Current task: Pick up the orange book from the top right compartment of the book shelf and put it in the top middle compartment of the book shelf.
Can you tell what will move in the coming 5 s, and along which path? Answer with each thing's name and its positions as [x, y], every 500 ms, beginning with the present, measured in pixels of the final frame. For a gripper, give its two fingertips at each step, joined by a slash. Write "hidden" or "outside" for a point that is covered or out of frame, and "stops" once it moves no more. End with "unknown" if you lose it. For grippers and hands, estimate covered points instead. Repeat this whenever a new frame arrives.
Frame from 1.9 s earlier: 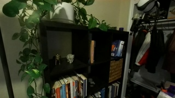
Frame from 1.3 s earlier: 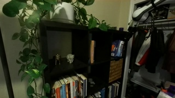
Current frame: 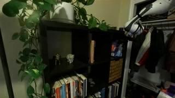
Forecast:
gripper: [122, 47]/[118, 47] [121, 48]/[117, 48] [119, 48]/[115, 48] [117, 48]/[113, 48] [117, 48]/[113, 48] [118, 47]/[114, 47] [116, 49]/[113, 48] [114, 49]/[111, 49] [113, 49]/[111, 49] [111, 49]/[110, 49] [111, 49]/[110, 49]

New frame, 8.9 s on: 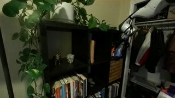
orange book: [110, 50] [110, 50] [110, 50] [110, 50] [110, 50] [110, 50] [112, 51] [115, 51] [116, 51] [116, 52] [118, 52]
gripper: [114, 48]/[112, 47] [115, 48]/[112, 47] [114, 49]/[111, 48] [112, 49]/[110, 49] [111, 49]/[110, 49] [111, 49]/[110, 49] [114, 49]/[113, 49] [117, 50]/[116, 50] [118, 50]/[117, 50] [118, 50]/[117, 50] [120, 50]/[120, 50]

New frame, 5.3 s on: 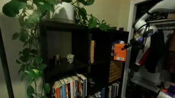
orange book: [120, 52] [121, 52] [117, 51] [112, 50] [107, 49] [103, 52] [99, 49] [98, 50] [97, 51] stops
gripper: [122, 50]/[122, 50] [124, 50]/[124, 50] [121, 49]/[120, 49] [114, 47]/[114, 47] [110, 47]/[109, 47] [105, 51]/[105, 51] [102, 47]/[101, 48] [100, 47]/[99, 48] [98, 50]/[98, 50] [98, 49]/[96, 50] [102, 49]/[100, 51]

